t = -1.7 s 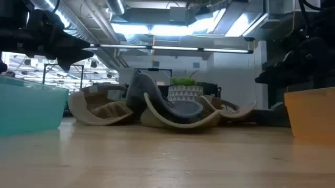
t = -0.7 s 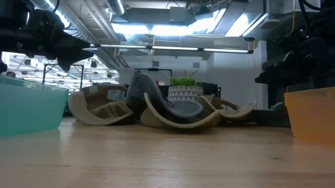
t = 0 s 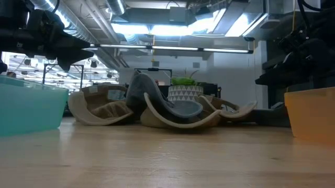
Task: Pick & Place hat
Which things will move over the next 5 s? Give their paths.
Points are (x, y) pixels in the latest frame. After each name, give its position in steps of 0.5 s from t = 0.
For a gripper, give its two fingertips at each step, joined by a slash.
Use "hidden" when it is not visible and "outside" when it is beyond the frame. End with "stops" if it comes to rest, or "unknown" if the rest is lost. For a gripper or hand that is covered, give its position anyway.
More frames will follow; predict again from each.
tan baseball cap: (224, 109) (224, 109) (224, 109) (224, 109) (224, 109) (224, 109) (224, 109) (224, 109) (223, 109) (221, 111) (220, 100)
khaki baseball cap: (181, 112) (181, 112) (181, 112) (181, 112) (181, 112) (181, 112) (181, 112) (181, 112) (180, 112) (178, 112) (173, 113)
robot's right gripper: (258, 75)/(254, 79) (251, 50)/(247, 55) (281, 35)/(268, 42) outside/(255, 8) (248, 24)/(244, 44) (238, 66)/(244, 71) (248, 75)/(258, 76) (240, 81)/(256, 81) (240, 108)/(258, 109) (236, 108)/(240, 109) (235, 89)/(236, 90)

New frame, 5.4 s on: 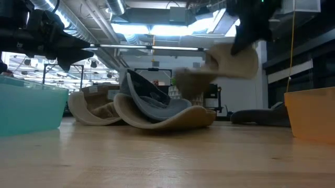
tan baseball cap: (216, 69) (196, 25) (186, 15) (175, 10) (166, 8) (161, 6) (160, 4) (159, 2) (160, 2) (169, 2) (158, 20)
robot's left gripper: (93, 54)/(90, 46) (93, 54)/(90, 45) (93, 51)/(91, 39) (89, 29)/(81, 14) (94, 4)/outside outside outside outside outside outside outside
robot's right gripper: (228, 45)/(228, 45) outside outside outside outside outside outside outside outside outside outside

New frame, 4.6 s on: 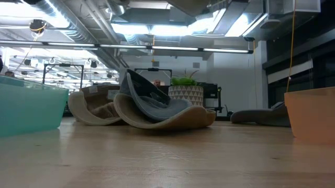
tan baseball cap: (172, 2) (155, 25) (138, 48) (132, 51) (129, 53) (129, 53) (131, 53) (138, 48) (157, 36) (175, 23) (219, 21)
blue-gray baseball cap: (153, 99) (153, 99) (153, 99) (152, 100) (151, 101) (151, 101) (151, 101) (154, 99) (161, 96) (168, 92) (167, 94)
robot's left gripper: outside outside (130, 11)/(131, 12) (130, 14)/(130, 14) (130, 13)/(130, 14) (130, 13)/(130, 14) (130, 14)/(130, 14) (129, 13)/(129, 16) outside/(129, 4) outside outside
robot's right gripper: outside outside outside/(164, 5) (136, 7)/(147, 18) (138, 13)/(148, 23) (142, 19)/(146, 22) (145, 23)/(146, 23) (146, 22)/(146, 23) (163, 8)/(163, 8) outside outside

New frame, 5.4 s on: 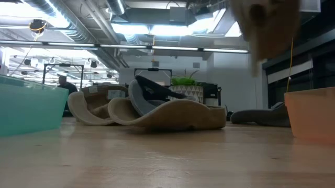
tan baseball cap: (267, 25) (313, 16) (316, 35) (327, 31) hidden hidden (325, 36) (329, 29) (326, 34) (326, 33) (326, 37)

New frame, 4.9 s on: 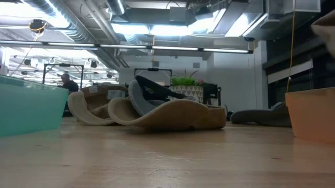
tan baseball cap: (326, 32) (323, 53) (323, 53) (322, 57) (321, 61) (312, 63) (299, 64) (294, 65) stops
orange plastic bin: (313, 114) (313, 114) (313, 114) (313, 114) (313, 114) (304, 115) (293, 115) (288, 114) stops
robot's left gripper: outside outside outside outside outside outside outside outside outside (128, 7)/(126, 2) (136, 37)/(133, 38)
robot's right gripper: outside outside outside outside outside (328, 99)/(328, 99) (277, 92)/(277, 92) (253, 54)/(253, 54) (229, 25)/(230, 29) (231, 29)/(233, 35) (225, 51)/(226, 56)

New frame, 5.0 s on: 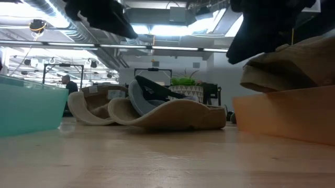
blue-gray baseball cap: (161, 99) (161, 99) (161, 99) (161, 99) (161, 99) (162, 99) (163, 93) (172, 40) (171, 26) (169, 22) (164, 17)
robot's left gripper: (136, 37)/(133, 38) (137, 48)/(134, 49) (136, 45)/(136, 48) (132, 47)/(132, 51) (132, 49)/(133, 51) (132, 49)/(133, 51) (133, 38)/(134, 41) (131, 1)/(135, 5) outside outside outside
robot's right gripper: (225, 51)/(226, 56) (186, 19)/(188, 27) (172, 47)/(181, 58) (188, 74)/(199, 81) (189, 93)/(200, 98) (184, 97)/(186, 98) (184, 78)/(185, 78) (193, 18)/(193, 17) outside outside outside

